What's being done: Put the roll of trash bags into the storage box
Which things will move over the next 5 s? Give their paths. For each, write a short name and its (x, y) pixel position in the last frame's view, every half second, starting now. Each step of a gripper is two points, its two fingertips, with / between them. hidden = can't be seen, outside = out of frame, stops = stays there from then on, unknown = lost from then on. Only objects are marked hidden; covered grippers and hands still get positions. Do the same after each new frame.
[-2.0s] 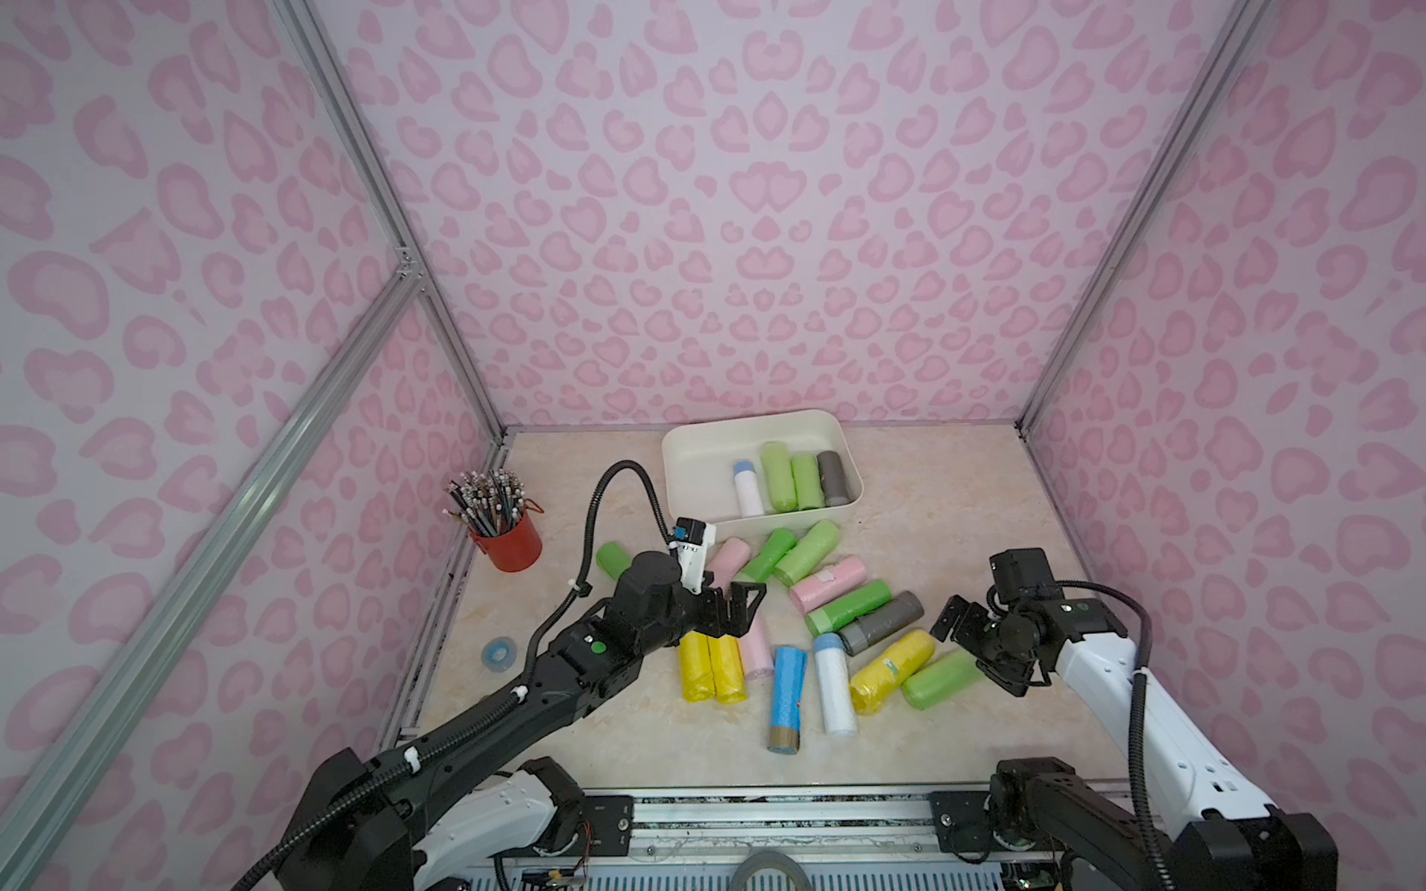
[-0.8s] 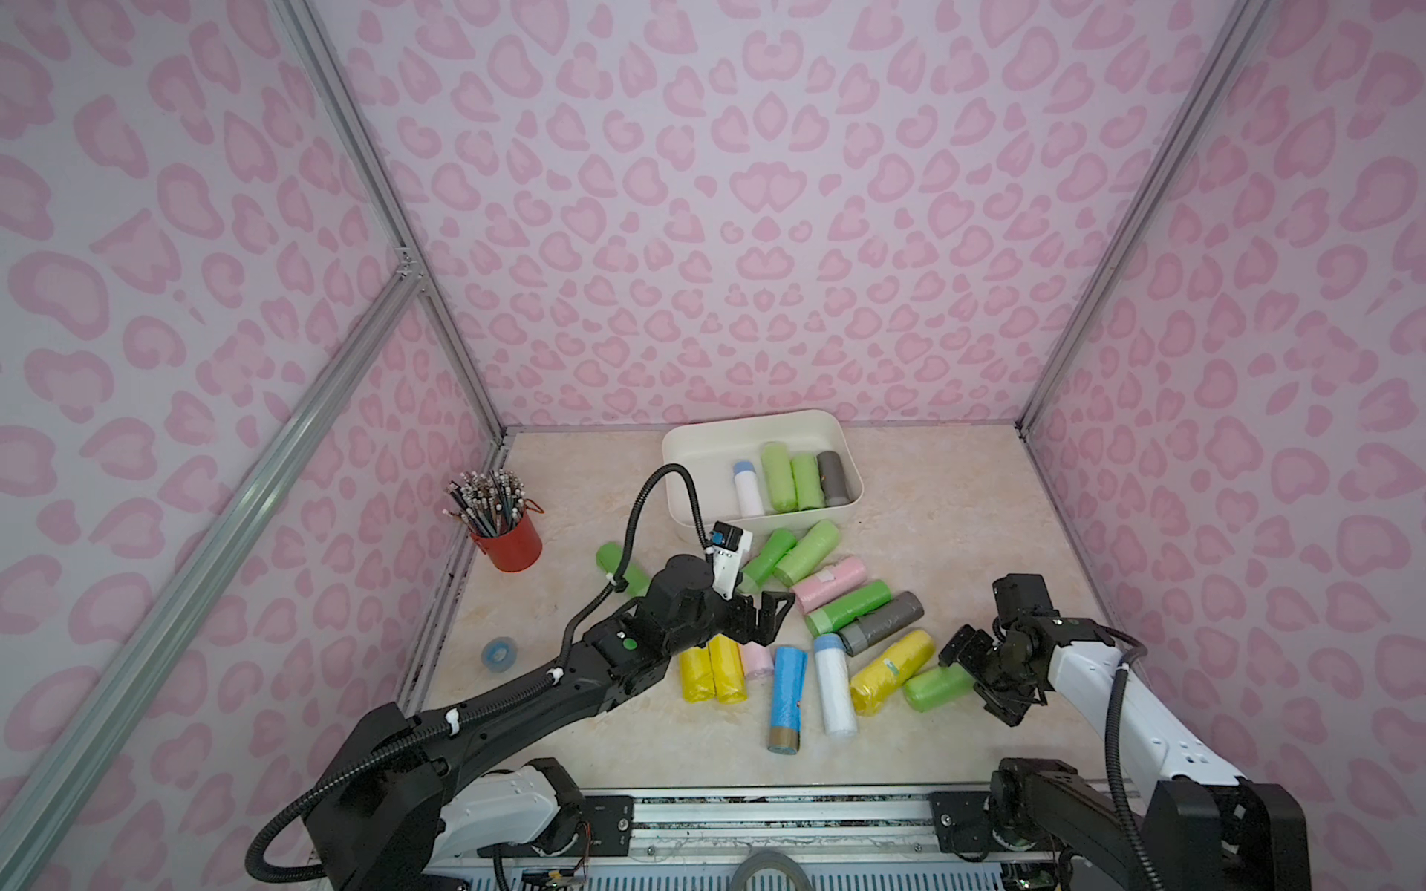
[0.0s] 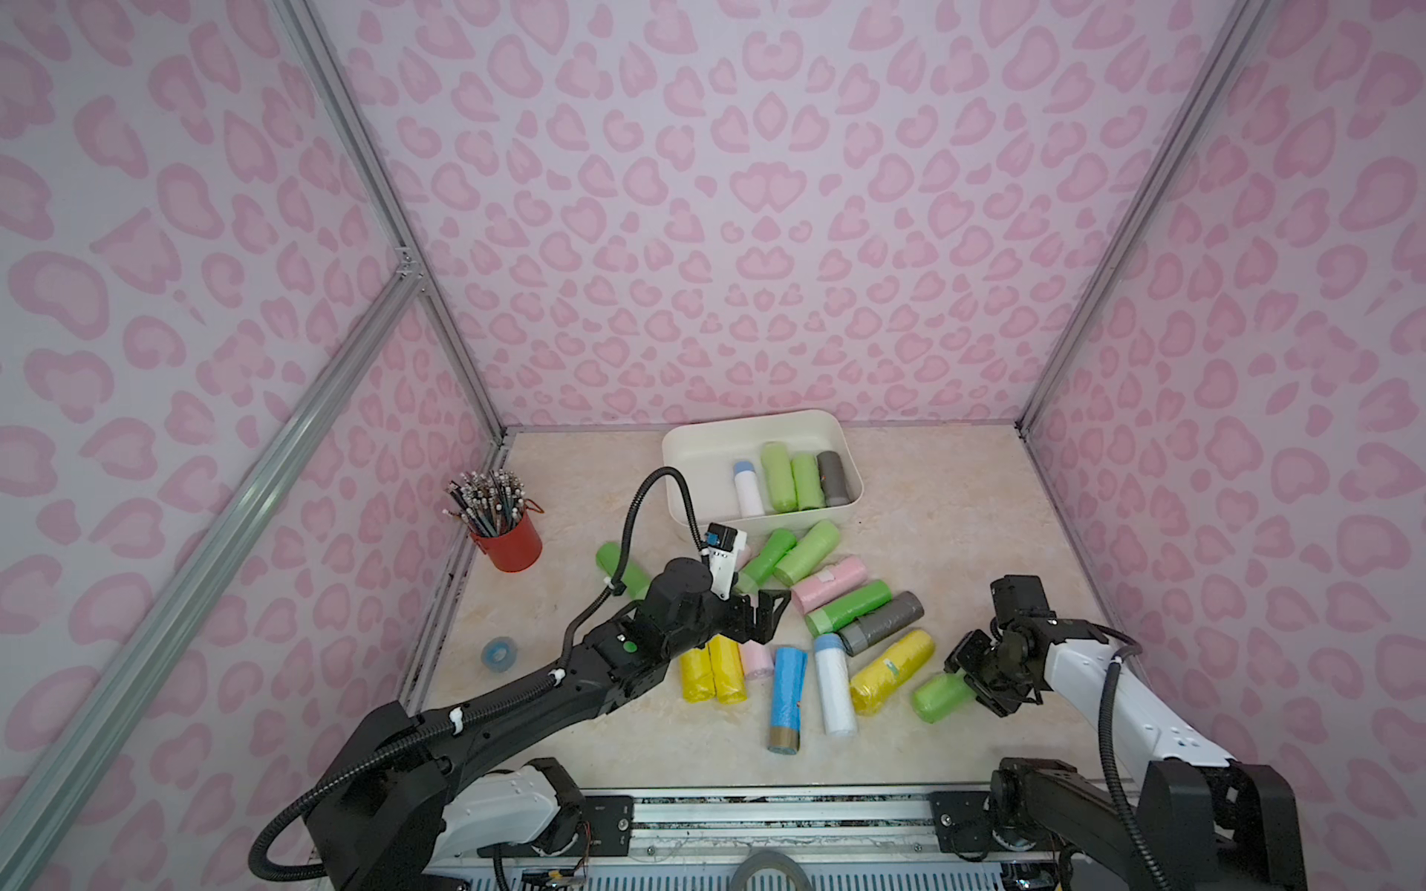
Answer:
light green trash bag roll: (947, 693) (953, 680) (956, 650) (958, 628) (958, 610) (923, 581) (887, 551) (826, 506) (792, 488) (766, 483) (749, 490)
white roll with blue end: (749, 488) (749, 488) (749, 488) (749, 488) (749, 488) (749, 488) (749, 488) (749, 488) (749, 488) (746, 488) (717, 490)
left gripper: (791, 593)/(766, 639) (785, 581)/(765, 629) (773, 552)/(760, 599) (762, 535)/(753, 584) (744, 530)/(740, 579) (732, 530)/(729, 579) (721, 530)/(718, 579) (713, 530)/(710, 579) stops
right gripper: (947, 664)/(980, 699) (953, 653)/(983, 684) (956, 621)/(983, 650) (960, 599)/(985, 626) (963, 581)/(987, 608) (923, 552)/(948, 577) (884, 522)/(908, 545) (815, 481)/(842, 497) (779, 467)/(807, 479) (753, 463)/(782, 472) (746, 457)/(782, 461)

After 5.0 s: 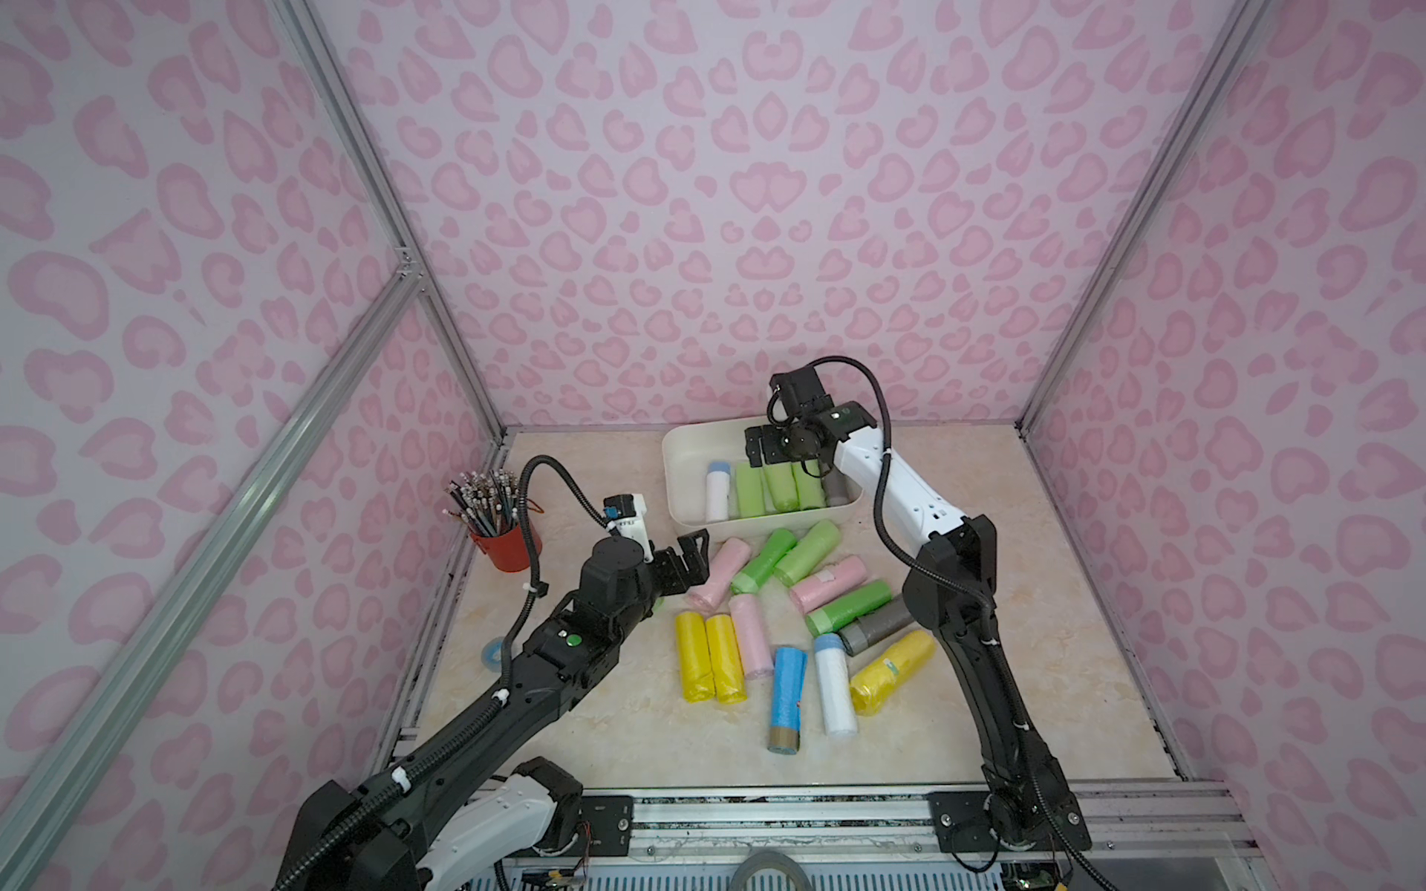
green trash bag roll: hidden (631, 577) (631, 577) (631, 577) (631, 577) (631, 577) (631, 577) (631, 577) (630, 581) (646, 566) (690, 522)
left gripper: (706, 530)/(706, 579) (657, 528)/(669, 572) (626, 541)/(644, 579) (624, 548)/(644, 584) (633, 552)/(653, 586) (634, 554)/(655, 586) (632, 555)/(654, 587) (629, 556)/(651, 587) (625, 562)/(651, 587) (640, 551)/(669, 574) (680, 515)/(710, 540)
right gripper: (746, 457)/(782, 461) (787, 448)/(791, 479) (824, 501)/(833, 535) (829, 537)/(844, 568) (827, 552)/(844, 581) stops

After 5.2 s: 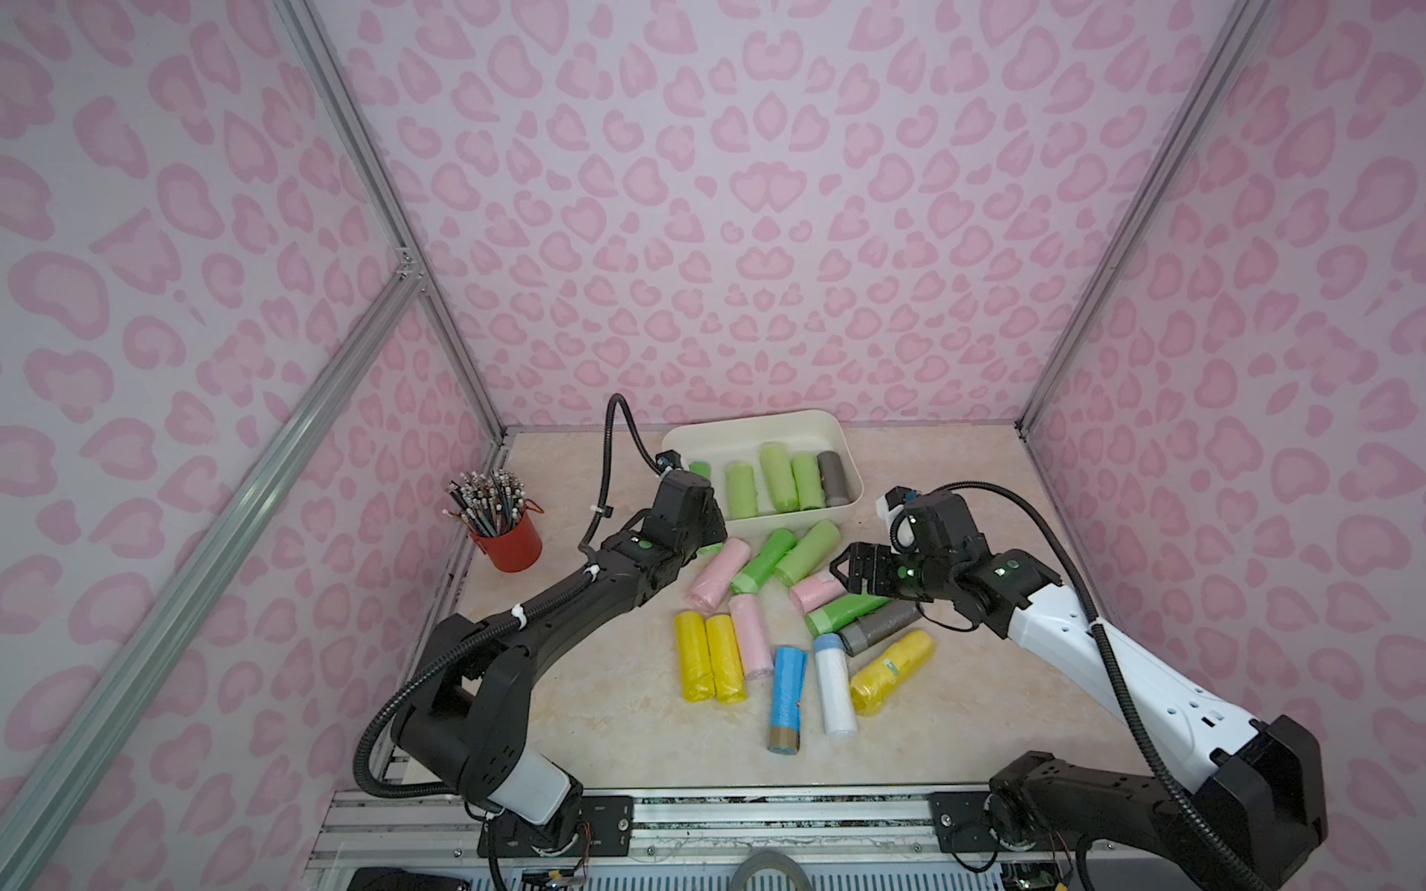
green trash bag roll: (704, 508) (722, 489) (729, 472) (728, 471) (726, 479) stops
left gripper: (693, 503)/(724, 528) (711, 482)/(740, 505) (721, 465)/(749, 486) (723, 461)/(752, 478) (720, 468)/(750, 483) (722, 471)/(755, 487) (727, 466)/(765, 483) (743, 478)/(762, 513) (750, 513)/(755, 559) (750, 542)/(750, 591) (753, 541)/(752, 589)
right gripper: (831, 561)/(851, 590) (840, 565)/(860, 596) (844, 566)/(862, 597) (842, 568)/(862, 598) (842, 572)/(862, 601) (844, 570)/(864, 599) (854, 571)/(871, 599) (874, 589)/(890, 614) (893, 623)/(921, 651) (896, 653)/(940, 687) (882, 659)/(929, 691)

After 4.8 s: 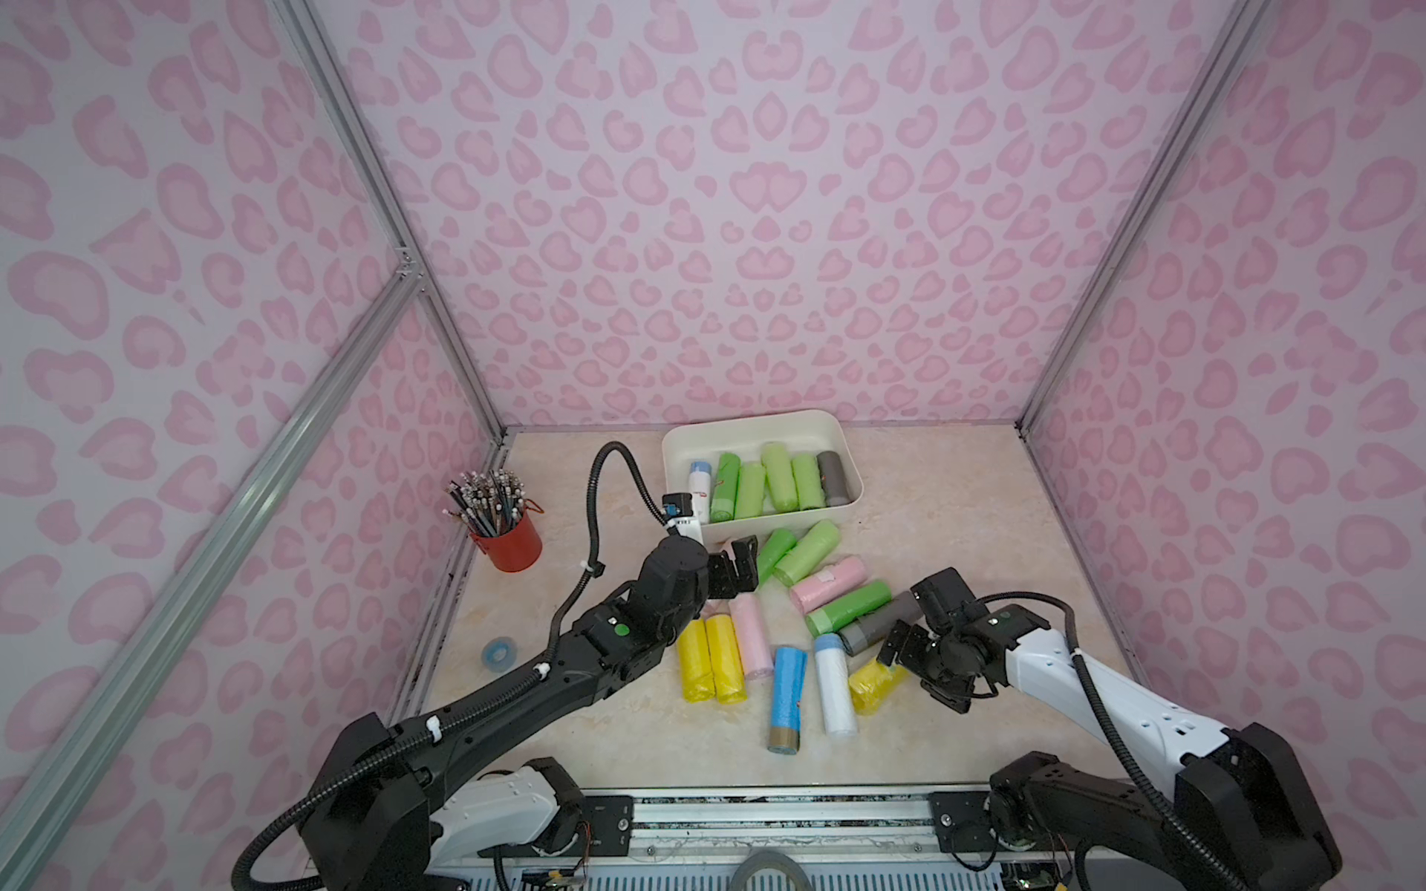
yellow trash bag roll: (891, 670) (909, 679) (911, 666) (900, 610) (864, 543) (829, 481) (837, 464) (829, 463) (820, 463) stops
left gripper: (753, 539)/(753, 588) (753, 544)/(751, 590) (751, 548)/(746, 599) (722, 548)/(720, 604) (703, 547)/(700, 603) (704, 539)/(702, 595) (696, 533)/(702, 582) (701, 518)/(711, 563) (704, 508)/(715, 552) stops
right gripper: (880, 655)/(927, 688) (887, 666)/(934, 697) (896, 655)/(936, 682) (887, 606)/(922, 626) (848, 539)/(883, 555) (813, 477)/(847, 490) (820, 464)/(853, 473) (811, 461)/(846, 470) stops

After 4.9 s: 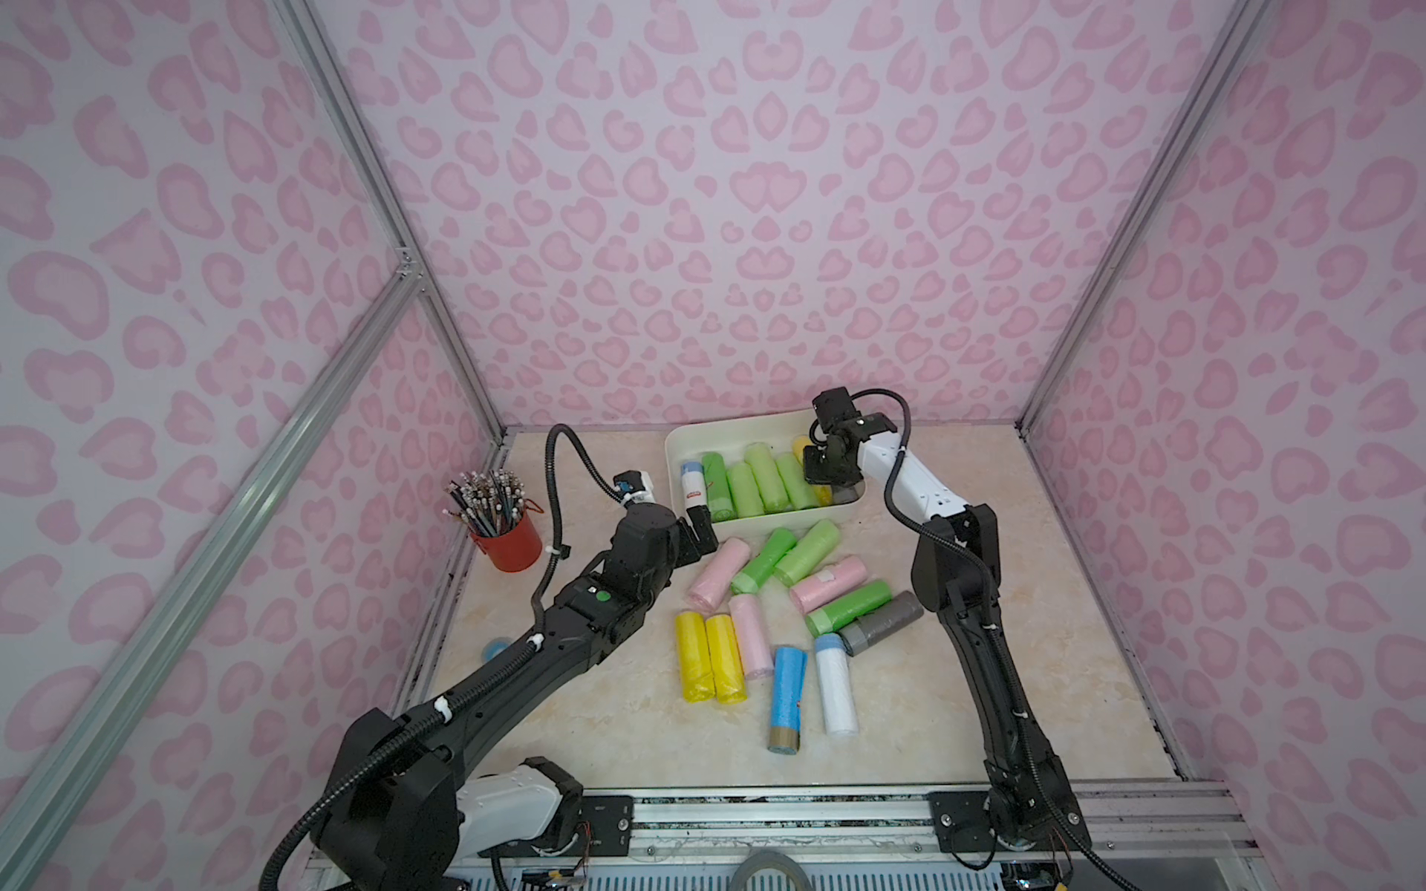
left gripper: (704, 506)/(715, 550) (704, 504)/(713, 548) (691, 519)/(702, 564) (691, 526)/(702, 571) (693, 545)/(704, 589) (693, 566)/(704, 609) (704, 588)/(715, 632) (699, 616)/(715, 652) (684, 641)/(711, 664) stops
right gripper: (804, 470)/(838, 479) (803, 450)/(836, 464) (839, 456)/(839, 487) (856, 512)/(862, 543) (866, 556)/(875, 586) (870, 568)/(880, 597) (871, 572)/(884, 601) (871, 572)/(885, 603) (871, 572)/(885, 604) (871, 572)/(885, 604) (858, 572)/(879, 602)

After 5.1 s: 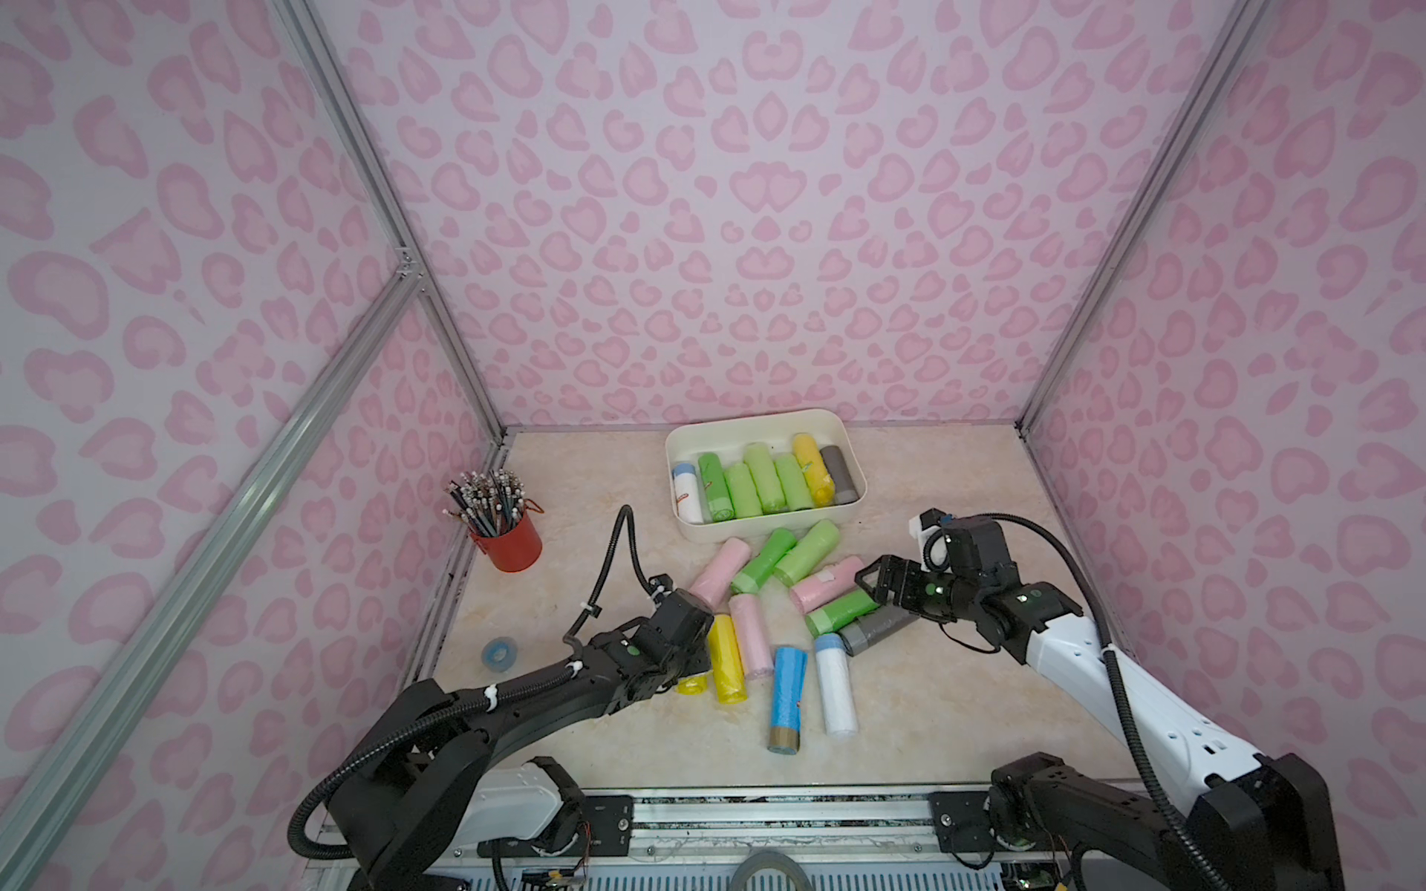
yellow trash bag roll: (691, 648) (693, 621) (697, 579) (702, 544) (695, 512) (704, 472) (704, 454) (697, 468) stops
left gripper: (680, 646)/(709, 664) (682, 617)/(711, 637) (684, 577)/(713, 597) (688, 544)/(720, 561) (682, 512)/(711, 530) (691, 470)/(722, 486) (693, 452)/(726, 463) (688, 461)/(722, 474) (702, 454)/(739, 469) (716, 456)/(747, 479) (719, 481)/(738, 517)
right gripper: (856, 572)/(878, 601) (847, 570)/(873, 597) (844, 564)/(871, 590) (840, 550)/(867, 577) (838, 546)/(864, 570) (844, 546)/(871, 572) (849, 548)/(876, 575) (853, 552)/(880, 579) (858, 557)/(882, 584) (862, 566)/(889, 594) (872, 588)/(906, 619)

